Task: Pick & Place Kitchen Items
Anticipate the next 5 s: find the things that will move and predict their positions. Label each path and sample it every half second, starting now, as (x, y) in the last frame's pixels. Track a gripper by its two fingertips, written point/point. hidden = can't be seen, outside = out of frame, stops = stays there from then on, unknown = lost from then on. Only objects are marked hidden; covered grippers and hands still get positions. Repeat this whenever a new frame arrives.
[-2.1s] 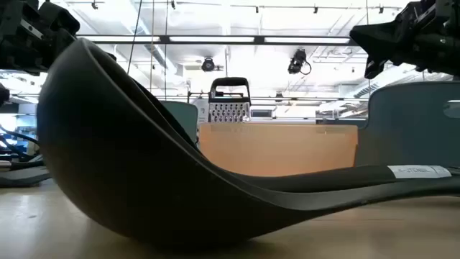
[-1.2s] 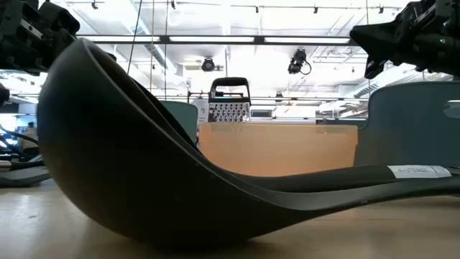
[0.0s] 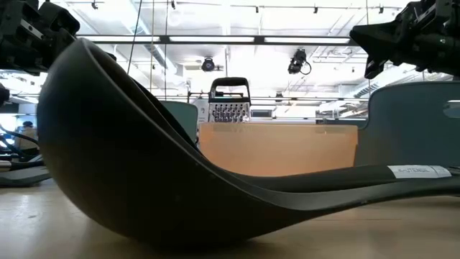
robot's left gripper: (114, 60)/(113, 59) (114, 60)/(113, 59) (114, 60)/(113, 59) (114, 60)/(113, 59) (114, 60)/(113, 59) (114, 59)/(113, 58) (117, 54)/(116, 53) (116, 58)/(116, 58) (99, 50)/(99, 50) (44, 66)/(44, 66) outside
robot's right gripper: (352, 30)/(349, 34) (352, 30)/(349, 34) (352, 30)/(349, 34) (352, 30)/(349, 34) (352, 30)/(349, 34) (352, 30)/(349, 34) (347, 36)/(346, 38) stops

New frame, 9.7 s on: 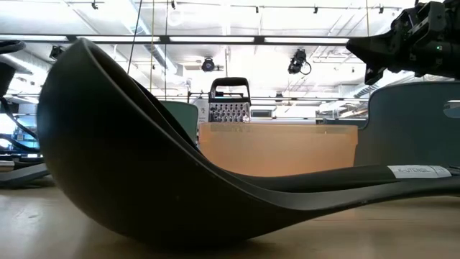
black slotted spatula: (11, 166) (8, 167) (33, 86) (61, 22) (101, 17) (134, 28) (137, 48) (132, 61) (116, 63) (101, 65) (104, 71)
robot's left gripper: outside outside outside outside (76, 9)/(78, 4) (123, 38)/(126, 34) (133, 54)/(137, 51) (139, 70)/(142, 68) (114, 74)/(118, 72) (103, 76)/(107, 74) (105, 89)/(109, 87)

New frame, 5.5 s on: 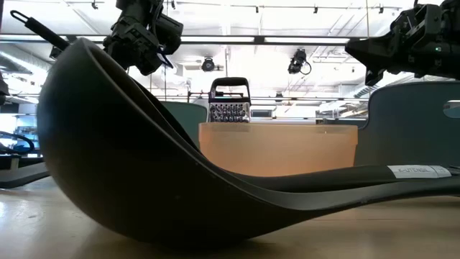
black slotted spatula: (106, 78) (110, 86) (115, 94) (119, 102) (125, 102) (130, 101) stops
robot's left gripper: (105, 87)/(109, 85) (104, 97)/(107, 96) (104, 105)/(106, 103) (104, 106)/(107, 105) (120, 99)/(123, 97) (127, 91)/(131, 88) (165, 70)/(165, 66) (178, 85)/(176, 81) (180, 101)/(179, 96) (182, 106)/(180, 100) (174, 107)/(170, 99)

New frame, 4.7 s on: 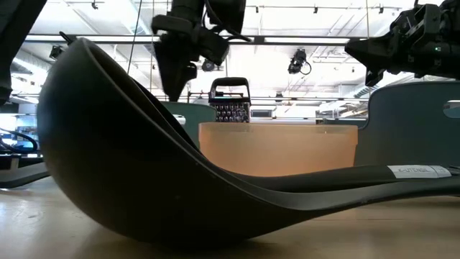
black slotted spatula: (133, 101) (133, 101) (133, 101) (121, 102) (116, 99) stops
gray-green plastic bin: (152, 139) (152, 139) (152, 139) (138, 137) stops
robot's left gripper: (173, 104)/(167, 96) (175, 113)/(171, 105) (175, 116)/(173, 112) (148, 106)/(148, 106) (145, 104)/(143, 101) (148, 96)/(144, 90) (173, 32)/(173, 32) (119, 12)/(119, 12) (99, 38)/(99, 38) outside outside

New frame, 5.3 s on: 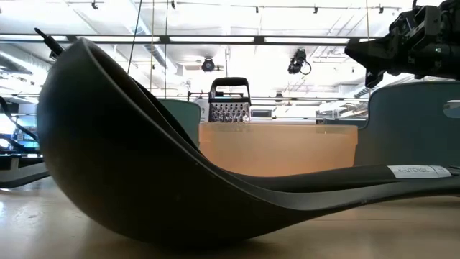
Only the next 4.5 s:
gray plastic utensil: (29, 173) (29, 173) (29, 173) (28, 172) (26, 168) hidden hidden (59, 8) (78, 13) hidden

